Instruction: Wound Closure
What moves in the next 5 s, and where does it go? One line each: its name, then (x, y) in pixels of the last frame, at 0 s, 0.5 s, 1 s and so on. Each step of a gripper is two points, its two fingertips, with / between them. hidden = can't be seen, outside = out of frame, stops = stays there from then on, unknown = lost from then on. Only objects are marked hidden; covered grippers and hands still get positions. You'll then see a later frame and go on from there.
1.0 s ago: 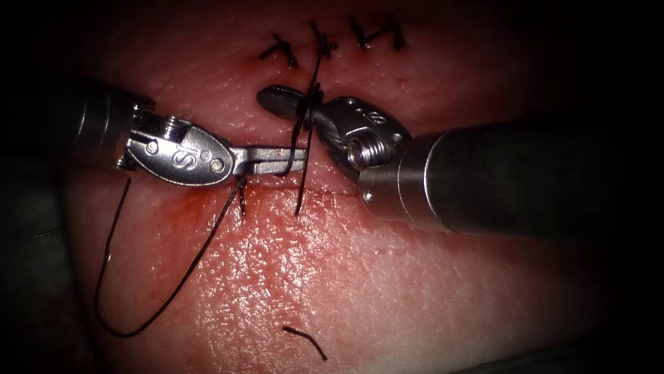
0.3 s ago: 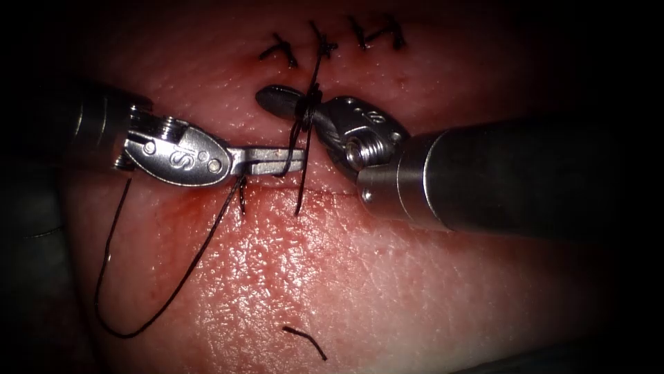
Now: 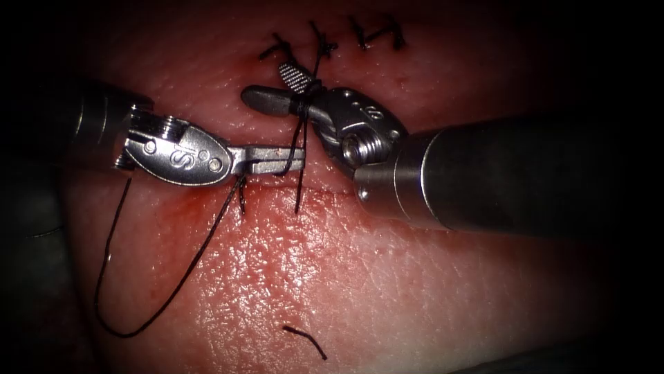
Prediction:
black suture thread: (220, 212) (220, 212) (223, 217) (228, 207) (230, 200) (229, 197) (226, 201) (218, 198) (203, 182) (203, 166) (212, 156)
left gripper: (305, 154)/(303, 165) (305, 155)/(303, 167) (310, 167)/(308, 180) (333, 145)/(331, 157) (340, 130)/(340, 142) (337, 126)/(337, 138) (320, 133)/(318, 145) (287, 128)/(287, 139) (274, 89)/(274, 100) outside outside
right gripper: (242, 95)/(281, 65) (240, 95)/(280, 65) (256, 118)/(297, 86) (281, 101)/(322, 77) (285, 85)/(325, 63) (281, 80)/(301, 67) (282, 87)/(288, 81) (282, 100)/(286, 95) (279, 124)/(283, 119) (278, 155)/(282, 150) (277, 187)/(282, 182)

